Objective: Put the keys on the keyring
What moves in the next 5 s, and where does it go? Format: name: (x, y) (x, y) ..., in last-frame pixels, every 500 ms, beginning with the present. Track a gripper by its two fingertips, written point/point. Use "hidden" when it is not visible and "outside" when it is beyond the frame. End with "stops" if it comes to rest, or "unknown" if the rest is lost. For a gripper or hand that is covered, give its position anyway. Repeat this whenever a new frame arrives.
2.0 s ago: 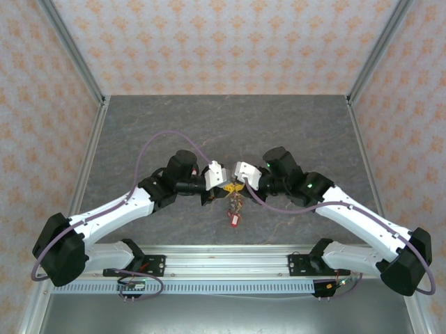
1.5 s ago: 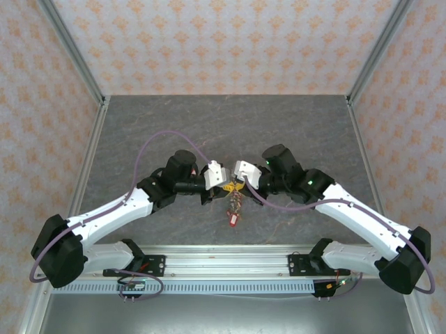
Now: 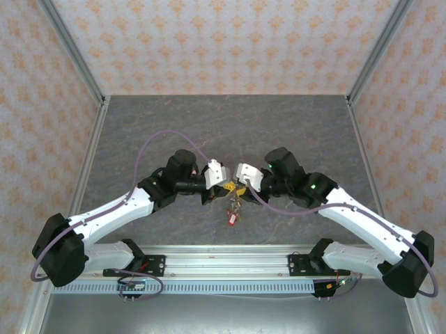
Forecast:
robot's right gripper: (238, 191)/(240, 185) (239, 189)/(241, 184) (240, 189)/(240, 189) (244, 186)/(247, 181) (238, 183)/(239, 181) (236, 181)/(236, 181) (241, 183)/(243, 180) (238, 184)/(240, 178) (236, 182)/(237, 177) stops

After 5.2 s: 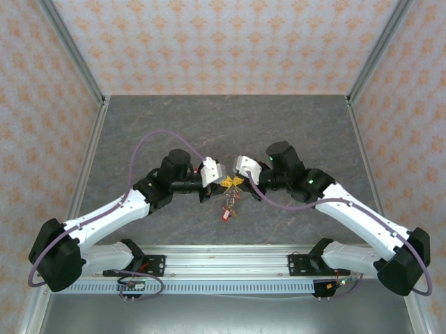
robot's right gripper: (235, 182)/(235, 182) (236, 184)/(236, 183) (236, 188)/(236, 186) (236, 186)/(236, 186) (236, 185)/(236, 185) (240, 188)/(242, 183) (241, 181)/(242, 178) (237, 180)/(237, 180) (237, 180)/(237, 180) (242, 178)/(242, 178) (243, 178)/(245, 175)

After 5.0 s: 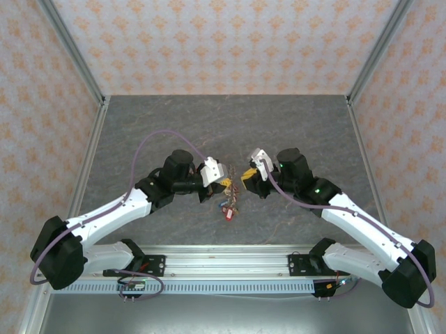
metal keyring disc with tagged keys: (231, 191) (227, 196) (234, 203) (245, 204) (245, 204) (245, 204) (245, 204) (245, 204) (245, 204) (245, 202) (245, 200)
robot's left gripper: (230, 183)/(230, 183) (231, 187)/(231, 187) (249, 199)/(249, 200) (263, 195)/(265, 197) (246, 165)/(250, 170) (191, 175)/(214, 177) (199, 198)/(211, 197) (217, 198)/(226, 196) (224, 201)/(232, 199) stops
robot's right gripper: (243, 178)/(245, 175) (258, 161)/(264, 160) (286, 161)/(292, 164) (283, 175)/(290, 180) (275, 180)/(283, 184) (267, 186)/(276, 190) (266, 193)/(273, 196) (261, 194)/(269, 198) (261, 196)/(267, 199) (259, 195)/(265, 198) (259, 195)/(263, 197)

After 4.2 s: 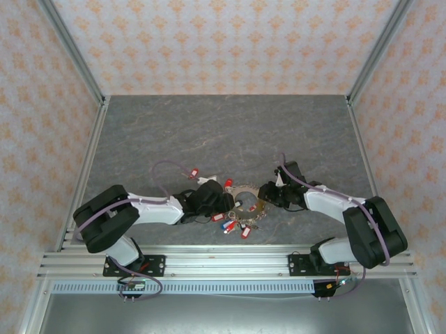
metal keyring disc with tagged keys: (245, 204) (245, 202) (245, 199) (245, 197) (247, 185) (247, 181) (247, 179) (247, 178) (233, 170) (223, 166) (221, 166)
robot's left gripper: (224, 203)/(232, 201) (227, 202)/(234, 200) (226, 199)/(230, 198) (218, 195)/(231, 190) (218, 192)/(230, 186) (227, 193)/(237, 185) (236, 188)/(242, 183) (237, 182)/(239, 181) (229, 174)/(230, 173) (204, 168)/(205, 168) (208, 167)/(209, 167)
robot's right gripper: (260, 195)/(266, 198) (258, 195)/(264, 198) (260, 196)/(261, 197) (263, 190)/(263, 190) (267, 182)/(267, 182) (267, 180)/(267, 180) (267, 178)/(267, 178) (266, 180)/(266, 180) (266, 177)/(269, 181) (247, 183)/(251, 180) (241, 195)/(244, 189)

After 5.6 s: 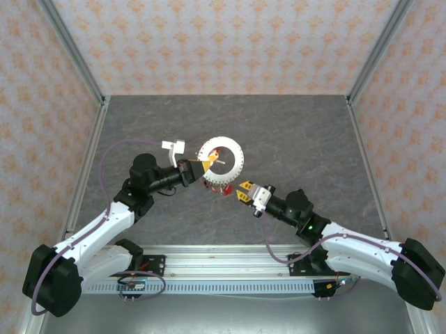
metal keyring disc with tagged keys: (221, 162) (220, 161) (220, 161) (218, 160) (217, 160) (216, 159) (216, 159) (216, 159) (214, 158) (213, 163) (211, 167)
robot's left gripper: (208, 163)/(209, 163) (208, 161)/(209, 162) (207, 161)/(208, 162) (206, 162)/(207, 162) (205, 161)/(206, 162) (205, 161)/(206, 161) (204, 160)/(205, 161) (204, 161)/(204, 161) (201, 160)/(202, 160) (198, 167)/(198, 166) (197, 170)/(198, 170)
robot's right gripper: (238, 190)/(240, 185) (235, 191)/(237, 187) (235, 186)/(236, 183) (233, 182)/(236, 178) (231, 181)/(234, 177) (231, 180)/(234, 175) (232, 177)/(234, 173) (231, 176)/(232, 174) (236, 173)/(236, 173) (238, 170)/(238, 170) (236, 191)/(238, 188)

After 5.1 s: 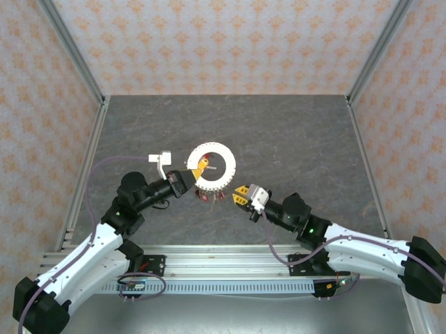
robot's right gripper: (234, 194)/(236, 190) (231, 192)/(233, 188) (234, 193)/(236, 188) (234, 191)/(237, 186) (232, 190)/(235, 185) (232, 188)/(236, 182) (232, 187)/(237, 181) (233, 187)/(237, 182) (234, 187)/(237, 182) (232, 180)/(233, 179) (234, 175)/(234, 175)

